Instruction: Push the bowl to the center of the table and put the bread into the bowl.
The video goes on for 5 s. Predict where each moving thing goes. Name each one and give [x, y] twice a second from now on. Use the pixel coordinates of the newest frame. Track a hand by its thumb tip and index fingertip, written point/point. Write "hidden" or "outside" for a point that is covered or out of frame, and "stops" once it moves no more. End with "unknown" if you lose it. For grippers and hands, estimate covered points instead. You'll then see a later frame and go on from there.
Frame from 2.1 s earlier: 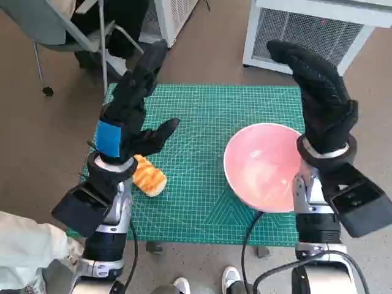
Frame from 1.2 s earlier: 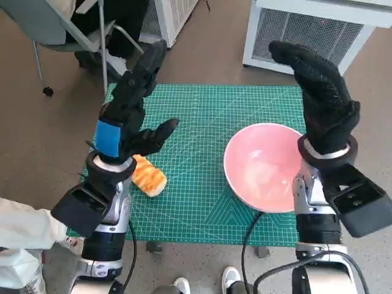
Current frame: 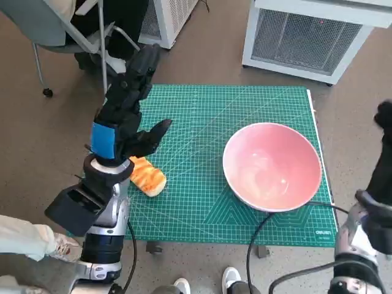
pink bowl: [273, 167] [273, 167] [272, 167] [267, 162] [253, 152] [238, 142] [235, 140] stops
hand on the left: [170, 121]/[156, 46] [169, 121]/[155, 46] [167, 121]/[153, 47] [164, 123]/[150, 50] [160, 127]/[145, 54] [156, 131]/[141, 59] [143, 142]/[138, 78] [130, 157]/[138, 103] [133, 183]/[156, 138] [138, 190]/[167, 156] [138, 194]/[173, 169]
hand on the right: [391, 154]/[381, 106] [387, 159]/[360, 132] [367, 160]/[341, 138] [355, 141]/[329, 124] [336, 120]/[309, 105] [317, 98]/[290, 86] [326, 81]/[294, 63] [343, 72]/[299, 43] [361, 94]/[279, 43] [363, 107]/[279, 53] [363, 108]/[280, 54]

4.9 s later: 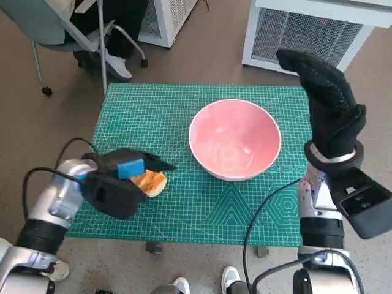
long striped bread: [144, 175] [140, 175] [146, 136] [185, 97] [226, 105] [224, 123] [225, 143] [233, 144] [234, 149] [237, 146] [233, 148]
hand on the left: [138, 195]/[175, 168] [134, 192]/[164, 174] [143, 154]/[172, 132] [181, 118]/[213, 94] [222, 124]/[255, 106] [221, 136]/[252, 122] [200, 138]/[242, 107] [158, 143]/[202, 88] [101, 169]/[132, 112] [93, 196]/[117, 142] [98, 200]/[123, 157]
hand on the right: [363, 108]/[280, 54] [366, 108]/[281, 55] [365, 107]/[280, 55] [367, 108]/[280, 55] [370, 111]/[282, 57] [376, 115]/[286, 58] [378, 118]/[287, 60] [376, 120]/[285, 61] [371, 122]/[280, 63] [363, 117]/[274, 64] [360, 113]/[269, 63]

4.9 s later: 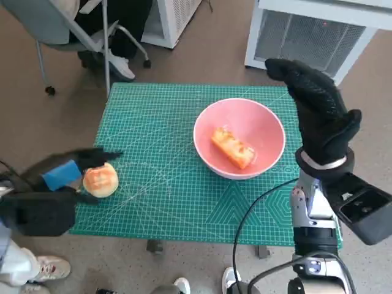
round bread bun: [100, 180] [99, 179] [95, 181] [117, 175] hidden [118, 179] [115, 179] [123, 177] [124, 176] [122, 176] [120, 176]
hand on the left: [97, 201]/[122, 154] [99, 197]/[126, 170] [105, 185]/[118, 173] [118, 135]/[133, 124] [187, 104]/[206, 103] [231, 99]/[251, 99] [186, 123]/[225, 101] [130, 165]/[165, 119] [111, 190]/[141, 135] [114, 196]/[143, 151] [118, 194]/[142, 163]
hand on the right: [358, 113]/[268, 63] [365, 111]/[273, 61] [372, 113]/[276, 60] [372, 113]/[276, 60] [367, 113]/[273, 59] [369, 115]/[276, 58] [380, 124]/[285, 63] [373, 124]/[281, 66] [367, 122]/[276, 67] stops

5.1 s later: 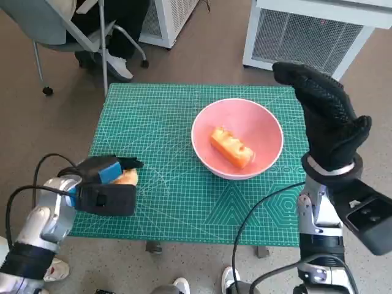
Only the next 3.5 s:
round bread bun: [120, 176] [118, 165] [163, 92] [232, 79] [241, 102] hidden [216, 154] [223, 157]
hand on the left: [119, 194]/[142, 165] [117, 182]/[138, 157] [160, 112]/[187, 79] [223, 98]/[259, 73] [234, 118]/[266, 97] [232, 128]/[263, 106] [239, 120]/[249, 62] [200, 90]/[186, 13]
hand on the right: [369, 119]/[276, 66] [370, 119]/[277, 66] [365, 116]/[275, 65] [364, 113]/[274, 61] [367, 116]/[277, 61] [373, 118]/[283, 62] [379, 116]/[291, 58] [390, 100]/[306, 32]

